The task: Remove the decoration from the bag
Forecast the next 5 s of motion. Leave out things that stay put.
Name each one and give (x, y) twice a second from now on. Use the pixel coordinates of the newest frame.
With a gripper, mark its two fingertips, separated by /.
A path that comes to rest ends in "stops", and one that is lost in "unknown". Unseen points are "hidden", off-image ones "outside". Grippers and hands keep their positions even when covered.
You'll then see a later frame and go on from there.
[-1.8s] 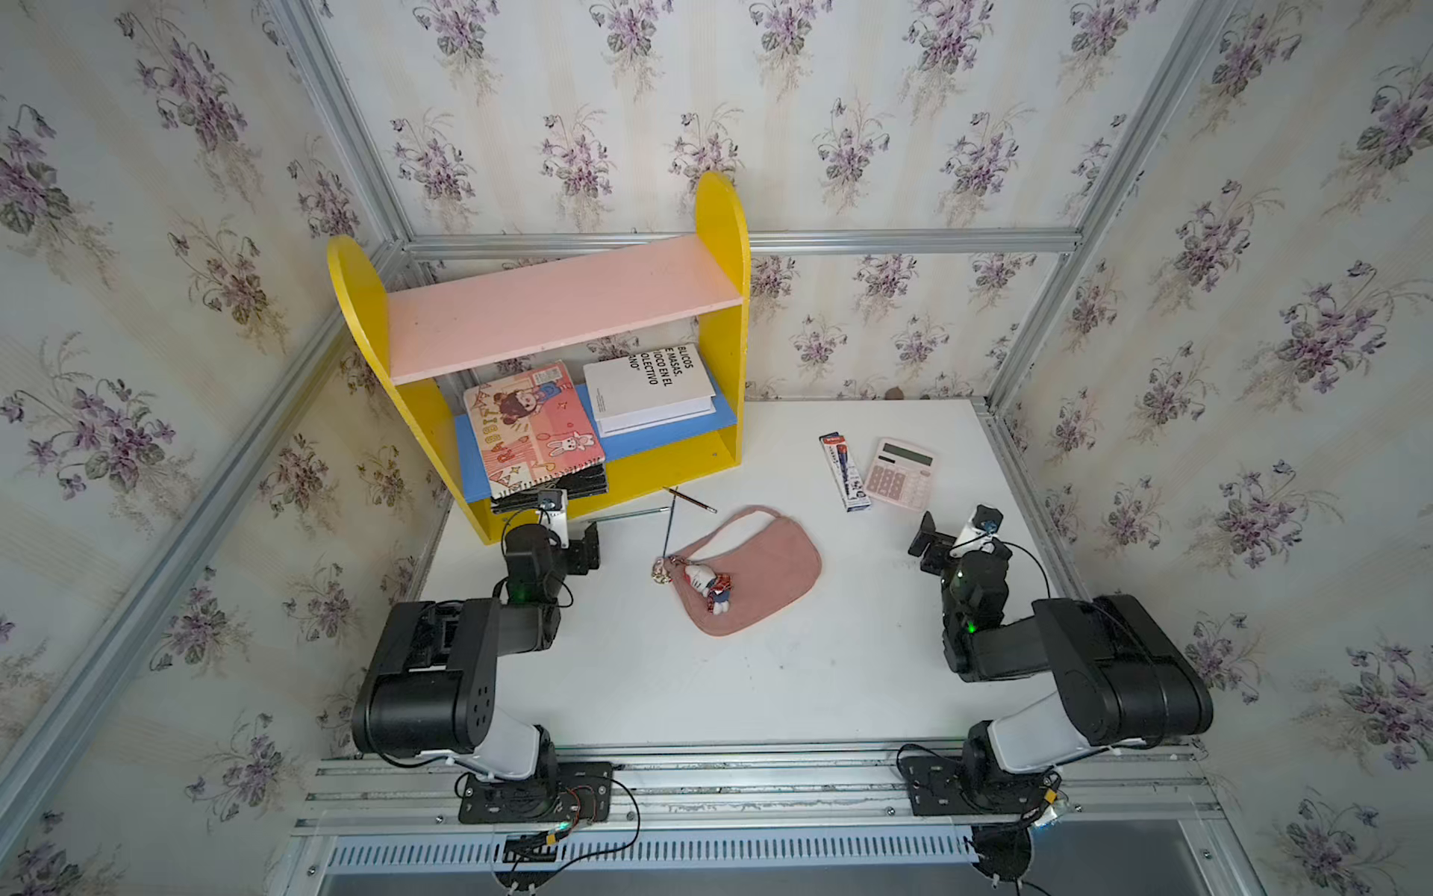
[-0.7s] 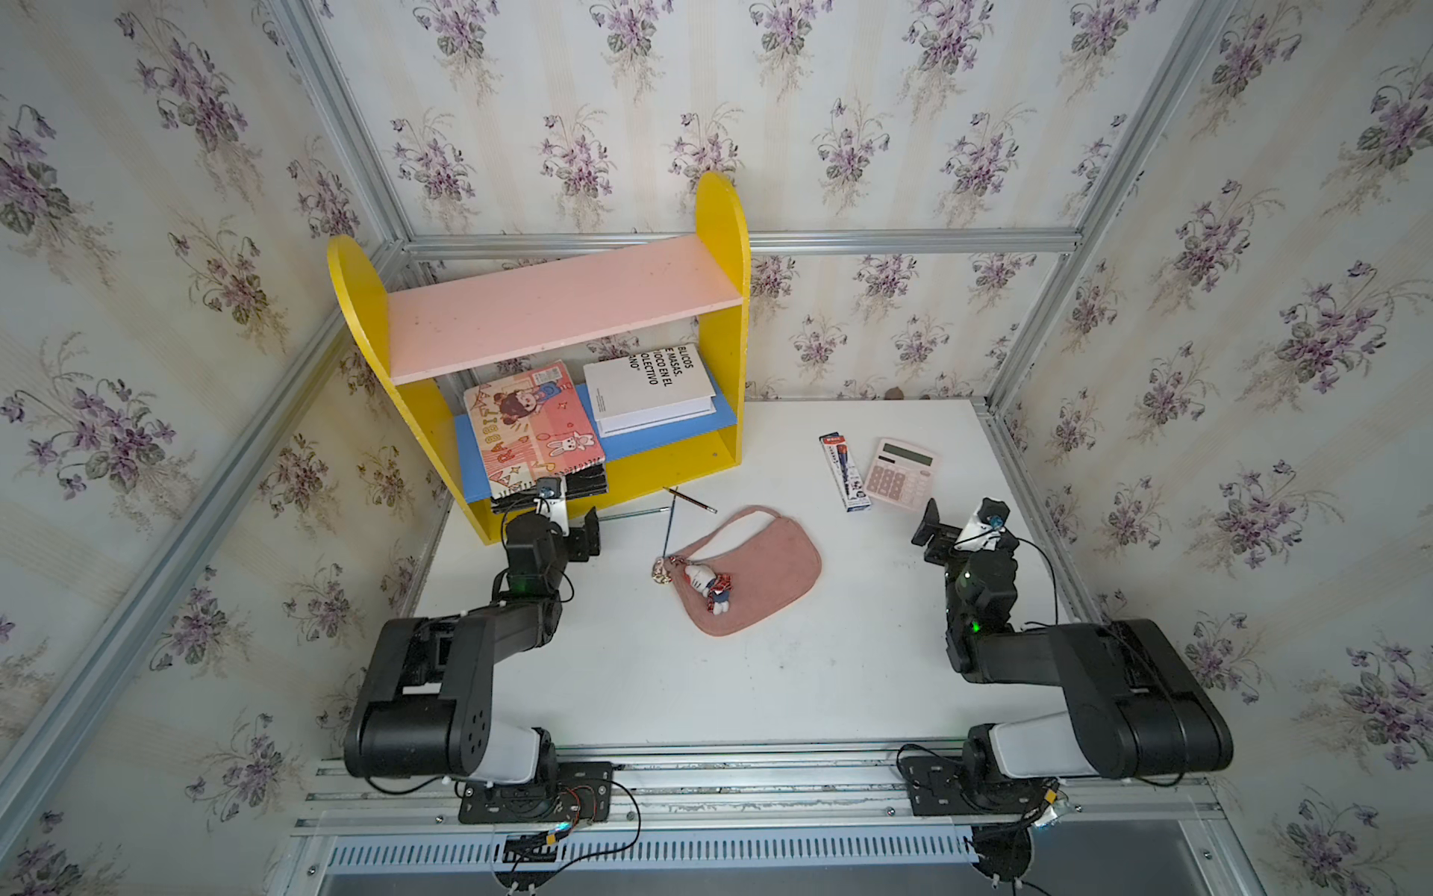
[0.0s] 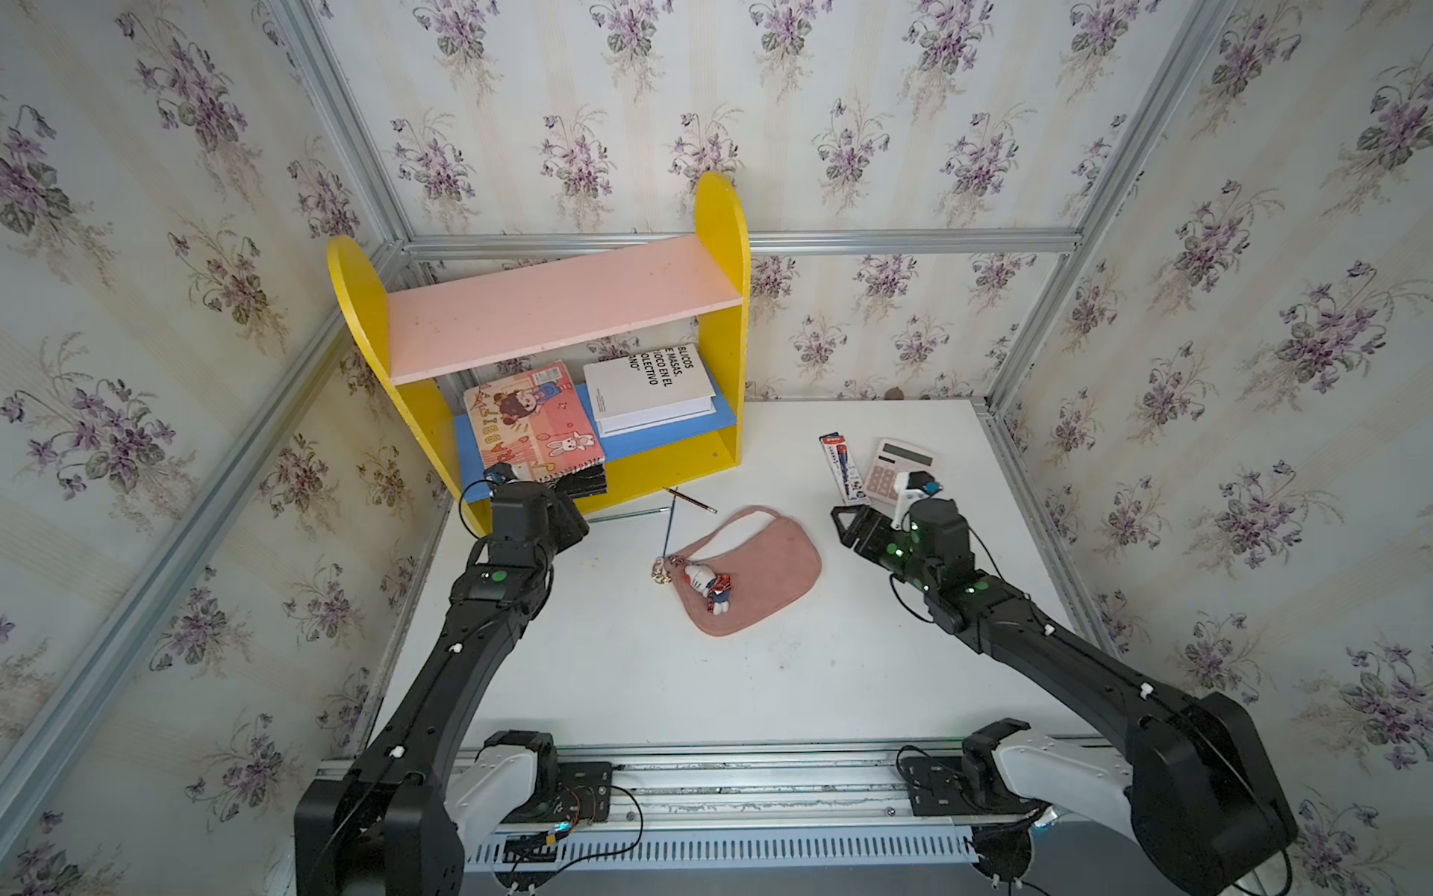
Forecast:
red and white figure keychain: (710, 587) (710, 587) (713, 595) (718, 604) (721, 607) (721, 607) (721, 601) (721, 591) (725, 589) (717, 590) (710, 549)
robot's left gripper: (536, 524)/(572, 504) (610, 556)/(641, 543) (633, 559)/(660, 544) (659, 542)/(689, 533) (647, 565)/(676, 559) (654, 566)/(668, 563) (668, 533)/(671, 533) (686, 507)/(688, 507) (705, 504)/(708, 504) (701, 505)/(704, 505) (684, 510)/(699, 508)
robot's right gripper: (837, 510)/(865, 525) (704, 566)/(739, 561) (708, 590)/(722, 586) (726, 597)/(752, 588) (729, 587)/(758, 581) (733, 589)/(761, 585) (726, 578)/(752, 574) (701, 557)/(722, 550) (690, 545)/(708, 536) (696, 544)/(702, 541) (696, 551)/(699, 549)

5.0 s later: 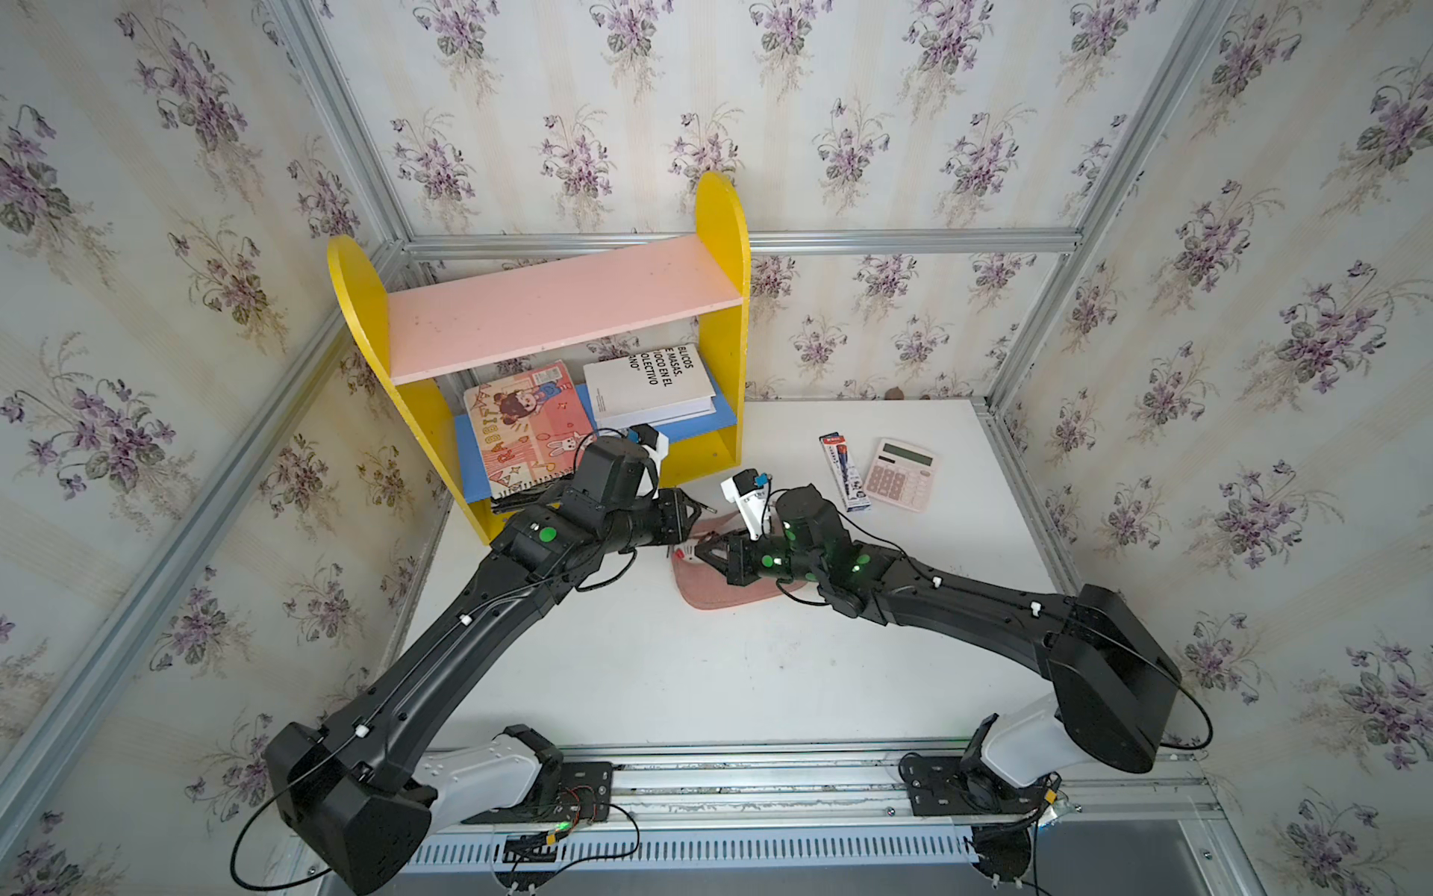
red and white figure keychain: (710, 549) (708, 529) (708, 527) (708, 526) (708, 526) (708, 527) (708, 529) (708, 531) (710, 540) (712, 567) (717, 586)
robot's left gripper: (684, 510)/(699, 508) (647, 557)/(672, 552) (656, 555)/(680, 548) (664, 564)/(686, 557) (665, 587)/(684, 578) (677, 601)/(693, 592) (693, 603)/(704, 595) (695, 605)/(705, 599) (696, 606)/(705, 599) (682, 586)/(692, 579) (642, 562)/(663, 550)
robot's right gripper: (696, 551)/(699, 549) (724, 581)/(751, 578) (724, 570)/(758, 567) (726, 560)/(754, 560) (733, 542)/(761, 544) (721, 516)/(740, 518) (725, 519)/(729, 520) (719, 513)/(738, 515) (733, 520)/(735, 521) (732, 561)/(734, 562) (750, 601)/(752, 602)

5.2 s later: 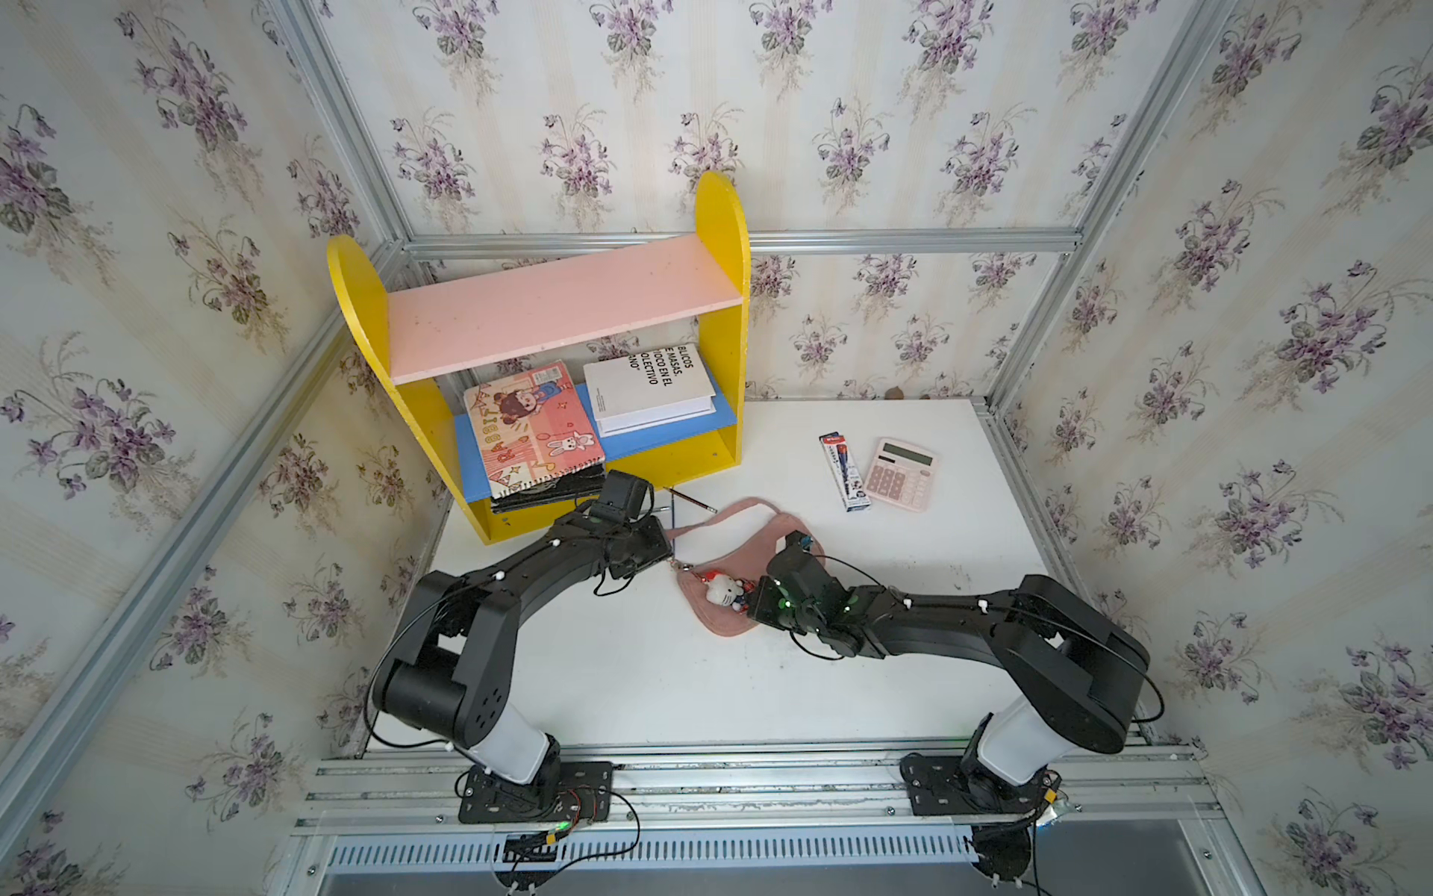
pink shoulder bag: (741, 569) (741, 569) (744, 566) (747, 553) (755, 540) (755, 540) (751, 544) (745, 551) stops
robot's left gripper: (648, 559)/(670, 547) (647, 550)/(663, 545) (660, 530)/(662, 530) (680, 484)/(683, 483) (706, 478)/(709, 478) (713, 484)/(716, 483) (700, 486)/(719, 484) (691, 537)/(711, 540) (711, 546)/(731, 553) (714, 554)/(724, 557) (720, 555)/(721, 555)
robot's right gripper: (749, 600)/(751, 600) (747, 598)/(749, 599) (745, 596)/(747, 596) (736, 566)/(751, 565) (725, 543)/(742, 530) (702, 518)/(714, 508) (708, 512)/(710, 510) (711, 517)/(712, 516) (709, 530)/(710, 529) (708, 538)/(710, 537) (709, 544)/(713, 541)

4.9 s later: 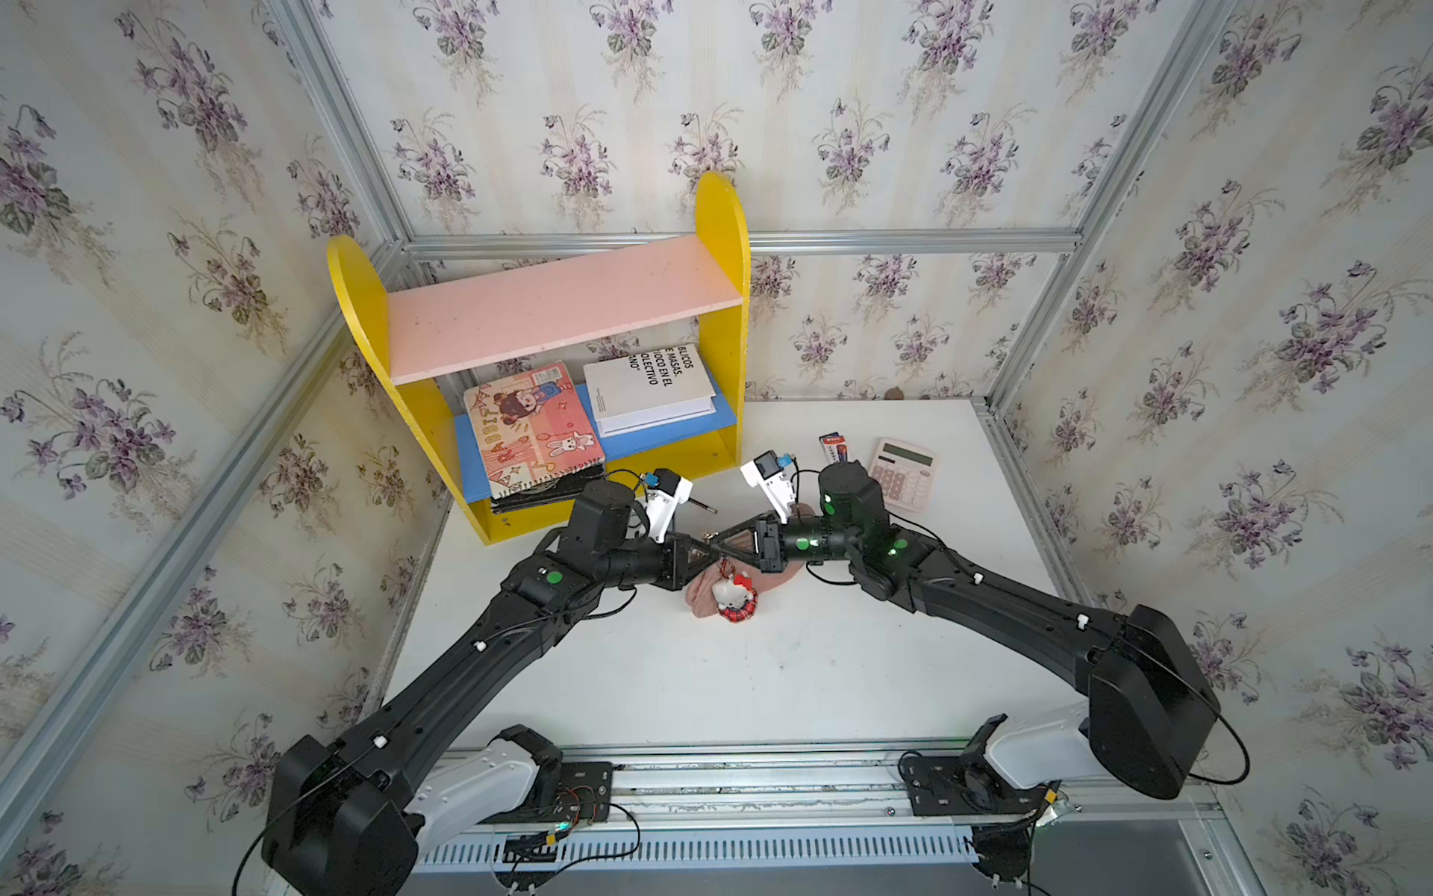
robot's right gripper: (709, 544)/(712, 543) (736, 538)/(746, 533) (747, 563)/(769, 547) (737, 570)/(761, 544) (732, 567)/(756, 542) (718, 563)/(740, 541) (716, 558)/(729, 546) stops

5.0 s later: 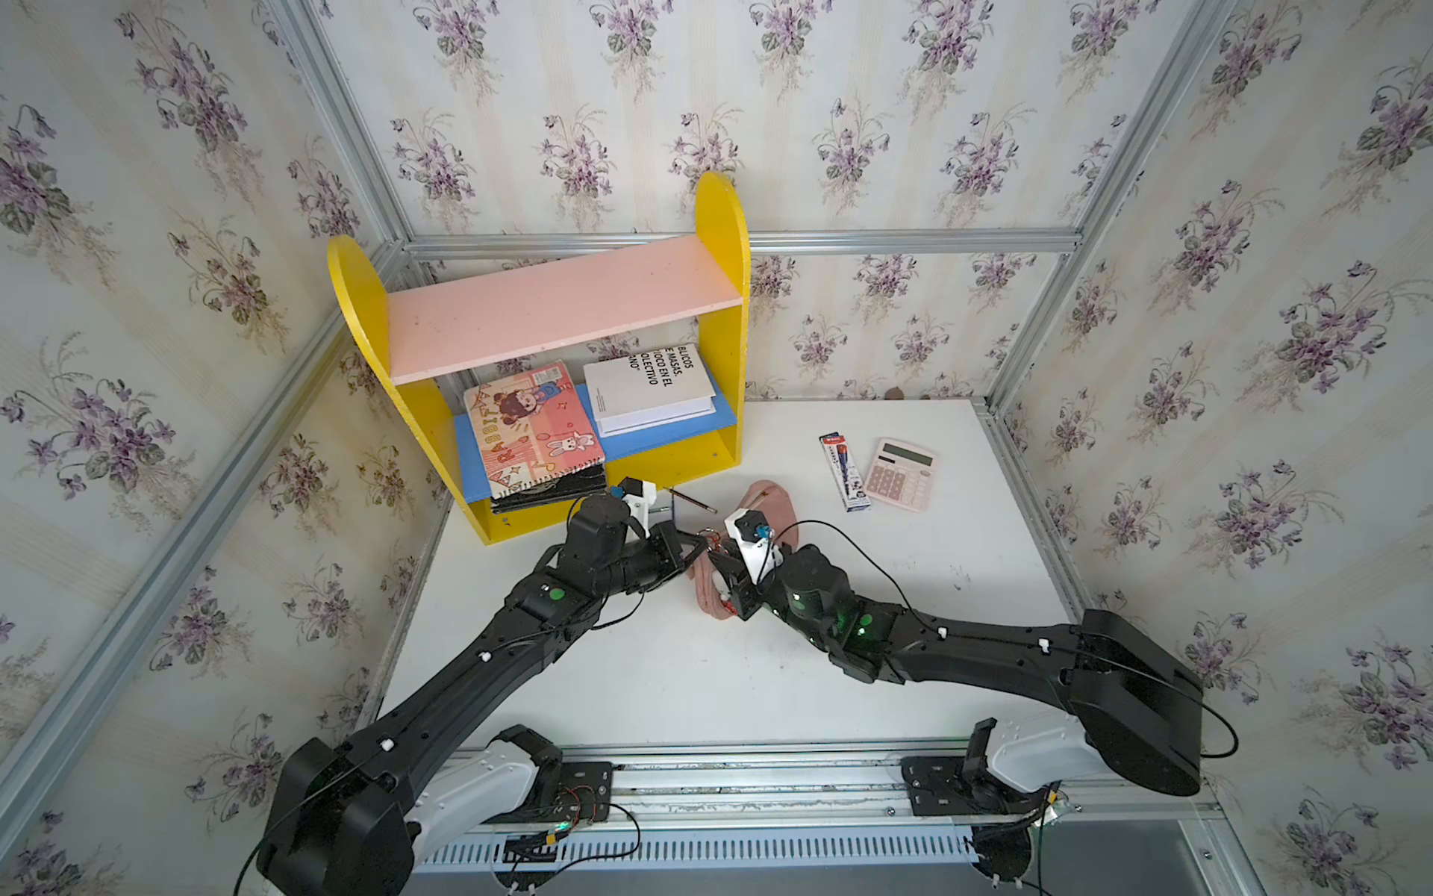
red and white figure keychain: (730, 585) (736, 583) (741, 582) (743, 582) (743, 582) (743, 581) (736, 571) (740, 551) (754, 556) stops
robot's left gripper: (705, 544)/(706, 543) (710, 545)/(711, 544) (703, 543)/(709, 540) (690, 545)/(703, 544) (696, 556)/(711, 560) (705, 562)/(710, 564) (710, 567)/(711, 567) (695, 578)/(697, 579) (671, 559)/(686, 559) (705, 534)/(723, 532) (732, 531)/(742, 527)
robot's right gripper: (712, 552)/(725, 542) (718, 550)/(724, 545) (720, 551)/(725, 547) (721, 553)/(725, 549) (719, 553)/(723, 549) (718, 556)/(722, 553) (708, 544)/(712, 542) (729, 516)/(733, 514) (749, 524)/(752, 522) stops

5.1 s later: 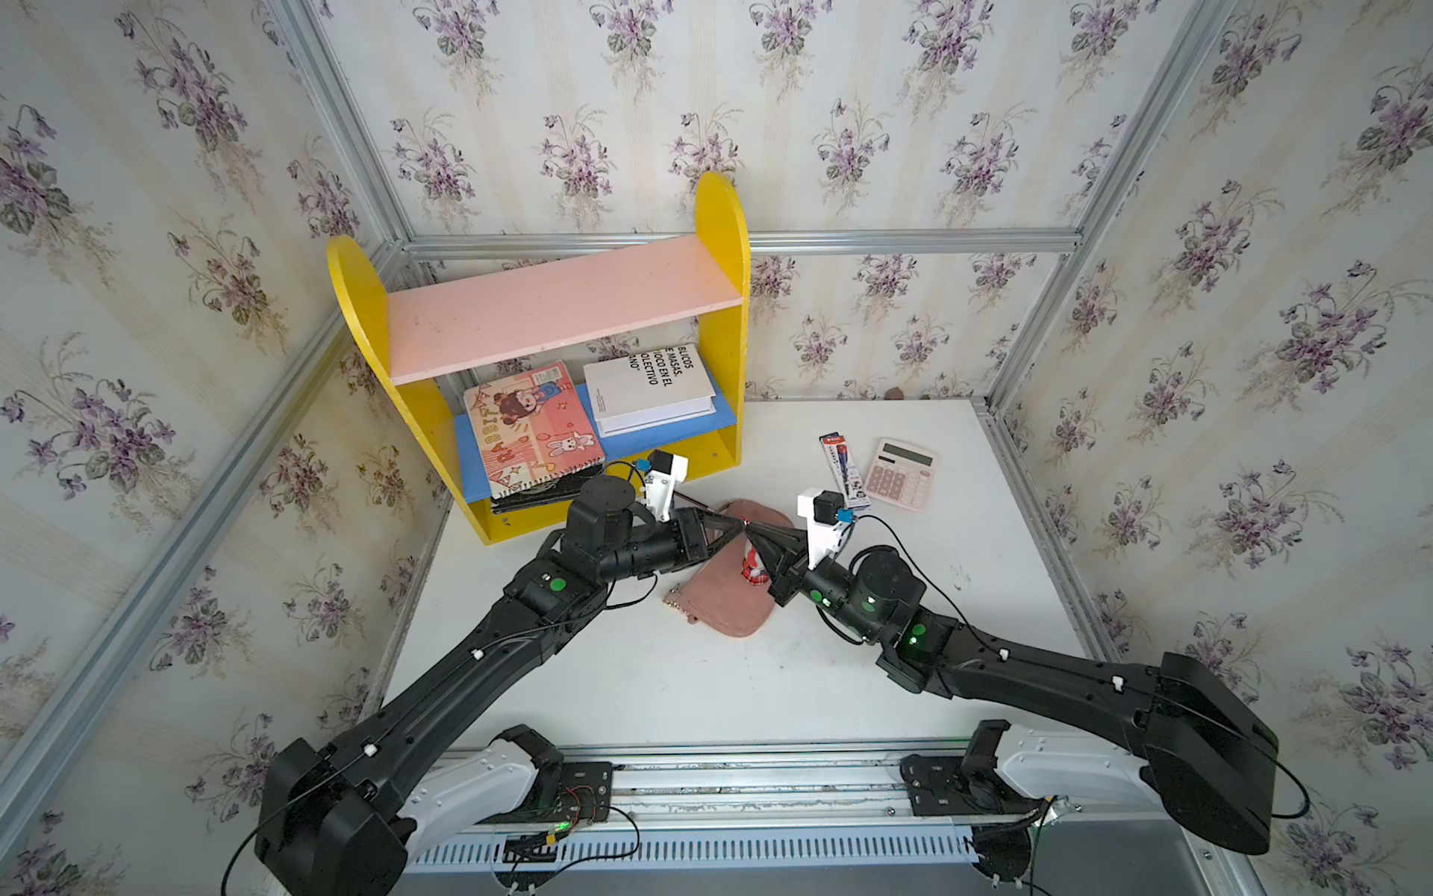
red and white figure keychain: (755, 564) (755, 566) (755, 564) (748, 571) (746, 573) (754, 571) (756, 565) (749, 578) (753, 602) (770, 628) (804, 634)
robot's left gripper: (734, 529)/(742, 525) (735, 525)/(738, 525) (736, 524)/(737, 524) (734, 528)/(735, 528) (732, 531)/(733, 531) (736, 529)/(736, 529) (740, 535)/(741, 535) (738, 542)/(739, 542) (741, 574)/(741, 574) (768, 593)/(769, 594) (797, 592)/(798, 593)
robot's right gripper: (748, 527)/(751, 525) (746, 529)/(748, 527) (744, 528)/(748, 525) (738, 535)/(744, 530) (732, 541)/(743, 532) (729, 548)/(749, 529) (736, 539)/(755, 521) (731, 534)/(742, 535) (734, 559)/(746, 577) (758, 567)/(764, 597) (830, 507)/(841, 537)

